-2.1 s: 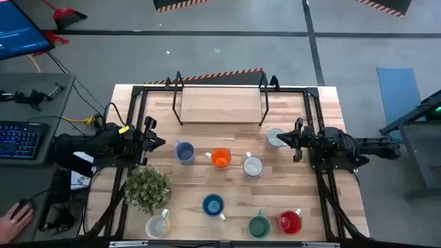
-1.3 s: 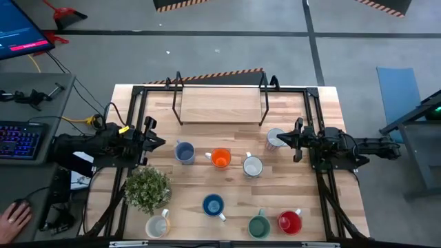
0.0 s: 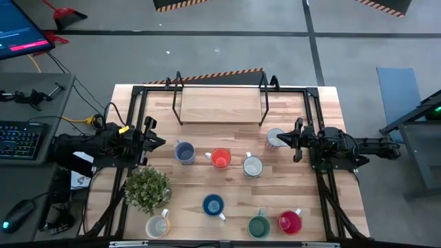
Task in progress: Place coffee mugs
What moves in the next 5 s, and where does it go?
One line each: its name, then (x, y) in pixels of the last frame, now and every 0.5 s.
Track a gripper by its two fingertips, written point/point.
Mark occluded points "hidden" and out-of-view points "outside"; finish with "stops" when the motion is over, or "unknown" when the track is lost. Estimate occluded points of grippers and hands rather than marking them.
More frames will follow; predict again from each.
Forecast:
robot's left gripper: (165, 142)/(165, 142) (165, 142)/(165, 142) (165, 142)/(165, 142) (165, 142)/(165, 142) (165, 142)/(165, 143) (165, 142)/(165, 142) (166, 140)/(165, 141) (164, 132)/(164, 132) (155, 118)/(155, 118) (171, 121)/(171, 121) (177, 125)/(177, 125)
robot's right gripper: (276, 136)/(276, 136) (276, 136)/(276, 136) (276, 136)/(276, 136) (276, 136)/(276, 136) (276, 136)/(276, 136) (276, 136)/(276, 136) (276, 138)/(276, 138) (277, 135)/(277, 135) (286, 124)/(286, 124) (286, 121)/(286, 121) (279, 128)/(279, 128)

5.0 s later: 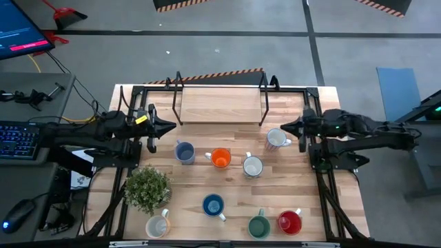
white mug with red pattern: (277, 139) (277, 139) (277, 139) hidden hidden hidden (273, 136) (261, 118) (244, 93) (233, 88) (247, 91)
robot's left gripper: (177, 125)/(177, 125) (181, 126)/(181, 127) (183, 126)/(183, 129) stops
robot's right gripper: (279, 128)/(279, 128) (272, 134)/(273, 133) (272, 139)/(273, 135) (273, 145)/(275, 142) (272, 147)/(273, 144) (268, 148)/(269, 145) (266, 144)/(266, 144) (261, 122)/(261, 122) (233, 95)/(233, 95) (223, 93)/(223, 93) (237, 97)/(237, 97)

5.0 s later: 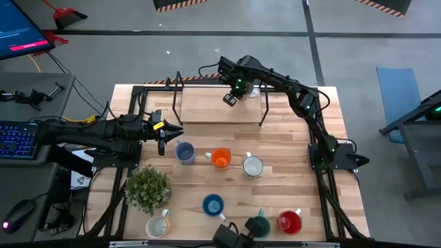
robot's right gripper: (237, 97)/(237, 97) (238, 96)/(238, 96) (238, 96)/(238, 96) (239, 100)/(239, 100) (237, 100)/(238, 99) (236, 96)/(239, 94) (237, 94)/(240, 92) (230, 95)/(233, 93) (227, 96)/(230, 93) (225, 97)/(227, 95) (227, 96)/(227, 96)

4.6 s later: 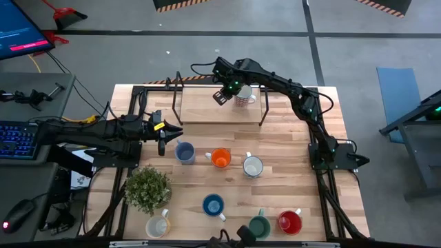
white mug with red pattern: (244, 95) (245, 95) (246, 95) (247, 94) (249, 93) (251, 92) stops
robot's right gripper: (225, 96)/(227, 95) (227, 95)/(227, 95) (231, 95)/(231, 95) (236, 95)/(236, 95) (239, 95)/(239, 95) (242, 93)/(243, 93) (241, 93)/(242, 93) (233, 116)/(233, 116) (233, 130)/(233, 130) (255, 133)/(255, 133) (263, 136)/(263, 135)

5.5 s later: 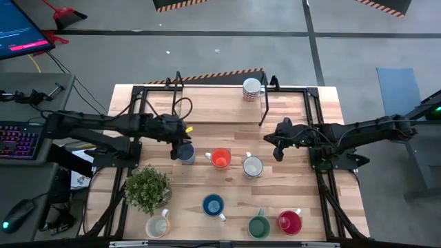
gray-blue mug: (185, 153) (185, 153) (185, 153) (185, 153) (185, 153) (185, 153) (185, 153) (185, 153) (189, 150) (205, 115) (201, 96)
robot's left gripper: (191, 139)/(191, 142) (185, 141)/(186, 144) (184, 143)/(185, 146) (188, 138)/(189, 141) (183, 135)/(185, 141) (182, 136)/(183, 143) (181, 139)/(183, 146) (184, 144)/(185, 150) (188, 143)/(188, 144) (203, 107)/(204, 107) (198, 88)/(198, 88)

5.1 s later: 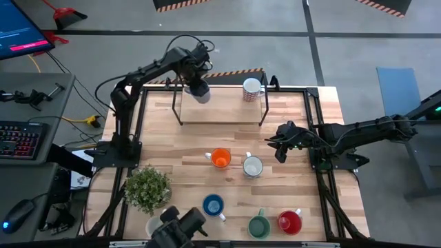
gray-blue mug: (200, 92) (198, 94) (198, 94) (197, 94) (197, 95) (196, 95) (196, 95) (196, 95) (196, 95) (192, 94) (190, 94)
robot's left gripper: (196, 88)/(196, 88) (193, 89)/(193, 89) (194, 90)/(194, 90) (193, 89)/(194, 90) (193, 89)/(193, 90) (191, 88)/(193, 90) (192, 81)/(194, 85) (213, 88)/(214, 91) (209, 91)/(210, 94) (203, 88)/(204, 92) (202, 86)/(203, 90)

